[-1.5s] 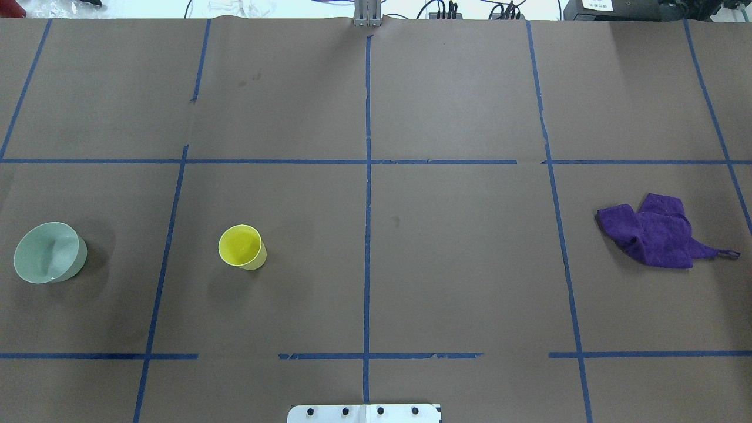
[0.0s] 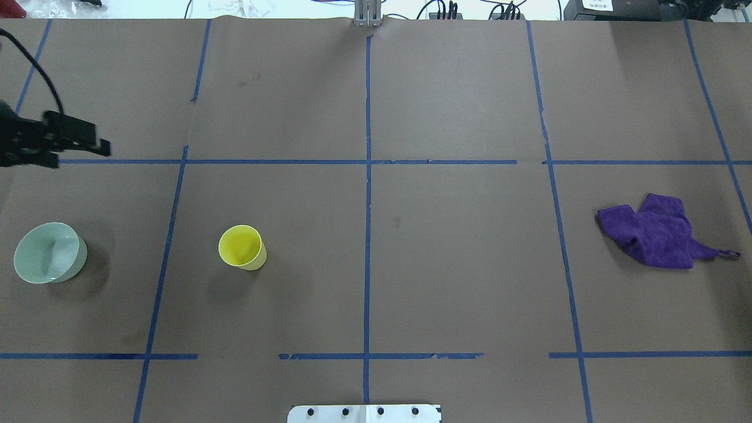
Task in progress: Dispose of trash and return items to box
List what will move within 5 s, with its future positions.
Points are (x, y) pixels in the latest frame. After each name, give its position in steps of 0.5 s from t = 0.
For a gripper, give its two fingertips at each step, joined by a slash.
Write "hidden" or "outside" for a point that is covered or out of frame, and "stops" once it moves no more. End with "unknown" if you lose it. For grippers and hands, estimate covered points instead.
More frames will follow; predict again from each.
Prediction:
yellow plastic cup: (242, 247) (242, 247) (242, 247) (243, 247) (244, 247) (238, 233) (215, 193) (170, 155) (107, 115) (38, 98) hidden
robot's left gripper: (48, 156)/(97, 146) (191, 212)/(236, 201) (209, 231)/(254, 221) (202, 248)/(246, 239) (206, 260)/(243, 252) (230, 248)/(231, 248) (197, 201)/(198, 201) (159, 163)/(161, 163) (96, 123)/(98, 123) outside outside
robot's right gripper: outside outside outside outside outside outside (703, 178)/(751, 182) (633, 216)/(679, 216) (618, 238)/(662, 235) (622, 240)/(644, 238) (656, 217)/(658, 217)

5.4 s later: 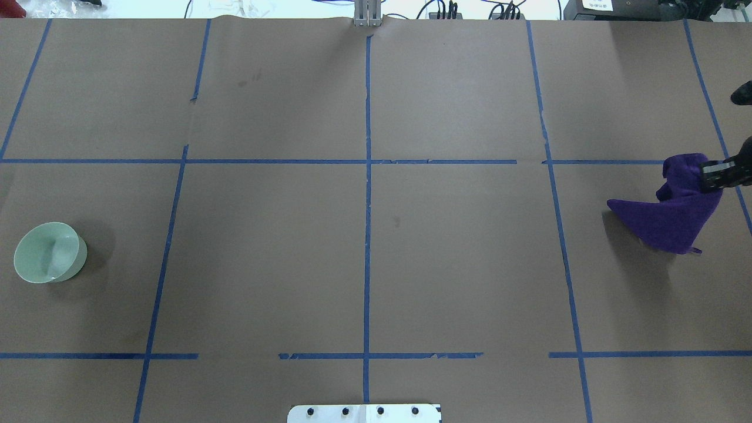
purple cloth: (674, 208) (724, 190) (741, 183) (747, 168) hidden hidden hidden hidden hidden hidden hidden
robot's left gripper: outside outside outside outside outside outside outside outside outside/(28, 175) (6, 214)/(45, 213) (8, 240)/(47, 239)
robot's right gripper: (701, 191)/(702, 191) outside outside outside outside outside outside outside outside outside outside

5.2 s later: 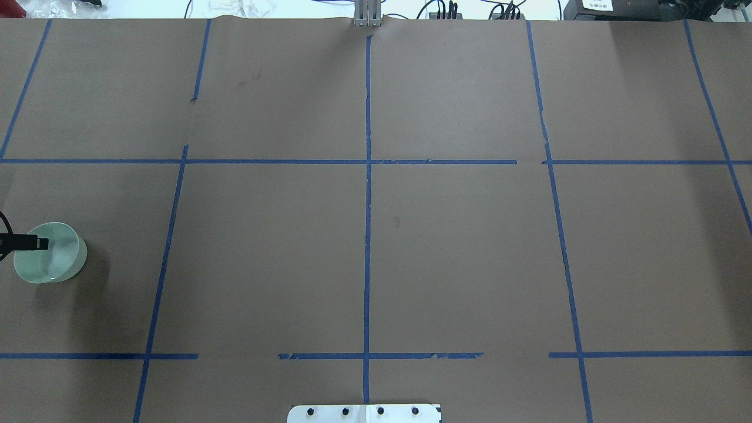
pale green bowl: (49, 253) (51, 254) (52, 256) (46, 258) (9, 242) hidden hidden hidden hidden hidden hidden
robot's left gripper: (9, 245)/(47, 244) (16, 254)/(47, 253) (29, 258)/(35, 258) (33, 267)/(34, 267) outside outside outside outside outside outside outside

